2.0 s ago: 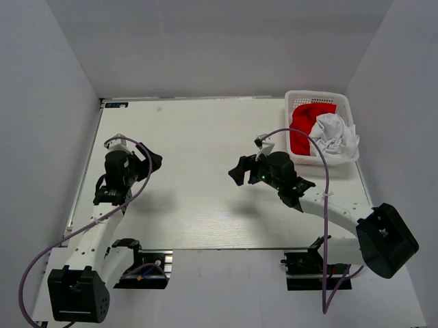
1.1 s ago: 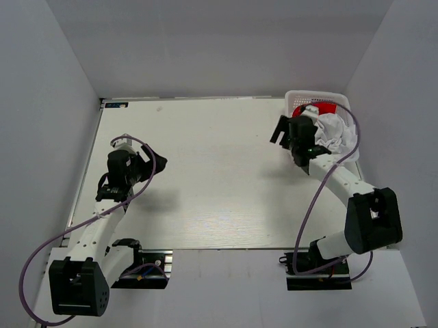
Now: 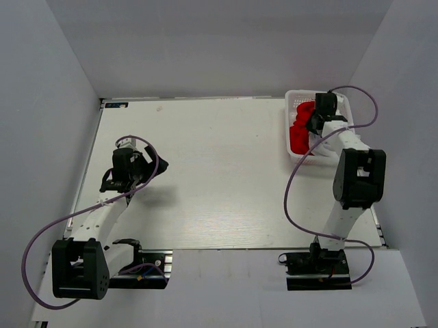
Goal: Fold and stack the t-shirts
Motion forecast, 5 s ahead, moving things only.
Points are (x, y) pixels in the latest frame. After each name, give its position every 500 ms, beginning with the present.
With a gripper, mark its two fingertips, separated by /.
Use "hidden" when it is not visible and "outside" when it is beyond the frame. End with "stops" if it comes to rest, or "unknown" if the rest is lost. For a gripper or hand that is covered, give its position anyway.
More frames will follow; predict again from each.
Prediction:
red t-shirt: (308, 126) (316, 89) (317, 88) (306, 126) (305, 128) (305, 128) (305, 128) (301, 105) (262, 97) (191, 129) (203, 146)
white t-shirt: (335, 139) (336, 122) (341, 122) (336, 140) (338, 140) (339, 140) (339, 140) (334, 134) (325, 135) stops
robot's left gripper: (150, 172)/(167, 163) (150, 172)/(167, 163) (149, 172)/(166, 163) (150, 172)/(167, 163) (151, 175)/(168, 165) (152, 175)/(168, 165) (152, 175)/(169, 166) (151, 173)/(168, 163) (149, 172)/(166, 161) (143, 167)/(158, 153) (143, 177)/(158, 162)
robot's right gripper: (312, 127)/(312, 127) (348, 63)/(349, 63) (356, 52)/(357, 52) (322, 114)/(341, 124) (310, 114)/(328, 121) (310, 126)/(325, 133) (321, 129)/(321, 129) (329, 53)/(329, 53) (278, 32)/(278, 32) (233, 98)/(234, 97) (244, 146)/(261, 144)

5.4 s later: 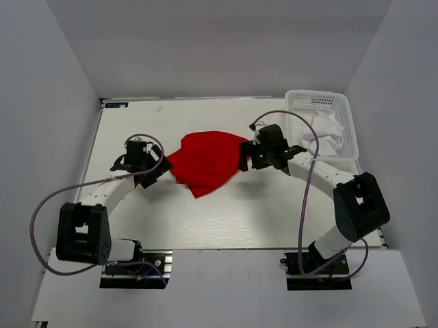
red t-shirt: (211, 159) (211, 159) (211, 159) (205, 158) (196, 149) (203, 125) (204, 119) (198, 148) (199, 168) stops
robot's left gripper: (156, 179)/(172, 166) (168, 171)/(178, 163) (177, 162)/(177, 162) (172, 173)/(172, 173) (153, 152)/(153, 152) (93, 111)/(93, 111) (45, 114)/(45, 114) (96, 88)/(96, 88) (123, 137)/(138, 128) (142, 145)/(159, 132) (155, 172)/(172, 162)
robot's right gripper: (238, 166)/(255, 162) (206, 198)/(219, 184) (192, 200)/(202, 188) (197, 181)/(197, 181) (234, 125)/(234, 125) (313, 79)/(313, 79) (376, 65)/(376, 65) (306, 78)/(306, 78) (255, 121)/(274, 121) (233, 130)/(251, 128) (220, 160)/(238, 158)

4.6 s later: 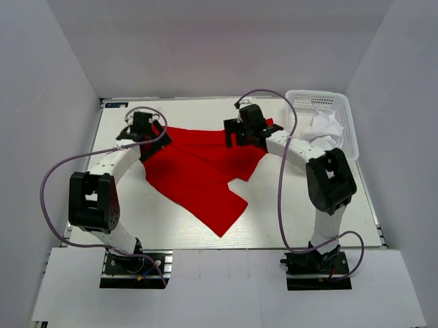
red t-shirt: (199, 167) (200, 170) (199, 182) (198, 185) (197, 185) (193, 185) (193, 185) (193, 184) (197, 181) (204, 172) (204, 171)
robot's left gripper: (151, 155)/(168, 143) (153, 174)/(170, 164) (143, 173)/(161, 163) (157, 181)/(175, 170) (159, 198)/(177, 187) (144, 199)/(162, 188) (145, 197)/(164, 186) (146, 198)/(165, 187) (146, 198)/(165, 188) (146, 197)/(165, 188) (147, 190)/(166, 179)
robot's right gripper: (227, 141)/(245, 138) (220, 164)/(238, 162) (216, 199)/(234, 194) (216, 214)/(230, 205) (223, 217)/(231, 212) (221, 221)/(229, 214) (220, 217)/(220, 217) (216, 197)/(216, 197) (241, 142)/(241, 142) (274, 103)/(274, 103) (247, 109)/(267, 108)

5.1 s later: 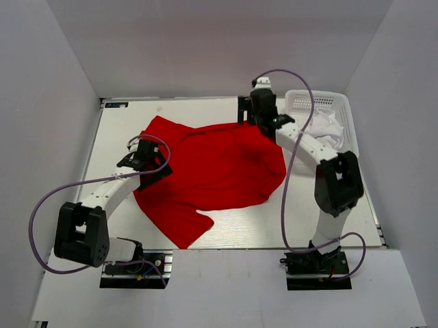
red t-shirt: (203, 172) (203, 172) (203, 172) (203, 172) (203, 171) (201, 167) (201, 164) (201, 163) (201, 165) (198, 177) (195, 182)
robot's left gripper: (147, 185)/(166, 174) (143, 153)/(161, 142) (149, 148)/(166, 140) (160, 141)/(160, 141) (159, 138)/(159, 138) (157, 116)/(157, 116) (170, 92)/(172, 91) (163, 102)/(182, 97) (157, 157)/(175, 149) (145, 191)/(161, 178) (139, 177)/(155, 161)
robot's right gripper: (242, 115)/(262, 114) (234, 167)/(253, 165) (236, 170)/(254, 168) (236, 170)/(255, 168) (236, 170)/(255, 168) (236, 170)/(254, 167) (236, 169)/(254, 166) (235, 169)/(253, 166) (233, 177)/(251, 174) (229, 190)/(247, 184) (231, 166)/(251, 162)

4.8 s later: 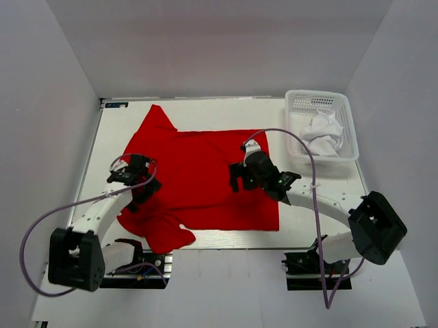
red t-shirt: (195, 182) (195, 182) (195, 182) (195, 182) (195, 182) (195, 181) (195, 180) (196, 177) (195, 166) (193, 152) (192, 152)
robot's left gripper: (139, 207)/(155, 191) (149, 157)/(166, 143) (156, 161)/(173, 151) (156, 161)/(173, 151) (156, 160)/(173, 150) (156, 160)/(173, 150) (156, 157)/(173, 147) (155, 147)/(171, 138) (161, 120)/(177, 113) (158, 113)/(175, 107) (133, 204)/(148, 186)
robot's right gripper: (230, 182)/(249, 176) (245, 165)/(263, 166) (247, 178)/(264, 183) (248, 173)/(257, 176) (260, 158)/(260, 158) (266, 162)/(272, 163) (246, 152)/(263, 154) (235, 143)/(253, 144) (241, 120)/(258, 122) (242, 113)/(259, 112) (238, 131)/(257, 130)

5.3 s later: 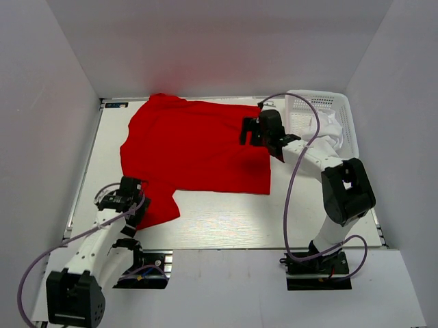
red t-shirt: (192, 152) (192, 152) (192, 152) (192, 152) (198, 157) (201, 153) (204, 146) (207, 138) (207, 138) (205, 141) (199, 148)
robot's left gripper: (135, 229)/(145, 208) (138, 221)/(138, 221) (139, 218)/(139, 218) (140, 218)/(140, 218) (147, 211)/(147, 211) (149, 171)/(149, 171) (156, 125)/(156, 125) (161, 111)/(162, 110) (148, 120)/(166, 112) (145, 155)/(162, 145) (136, 186)/(152, 173)
robot's right gripper: (241, 137)/(259, 137) (244, 148)/(262, 149) (256, 187)/(275, 191) (264, 188)/(268, 190) (276, 199)/(276, 199) (271, 175)/(271, 175) (274, 155)/(274, 155) (275, 151)/(275, 151) (257, 140)/(268, 143) (248, 159)/(258, 161) (251, 175)/(261, 177)

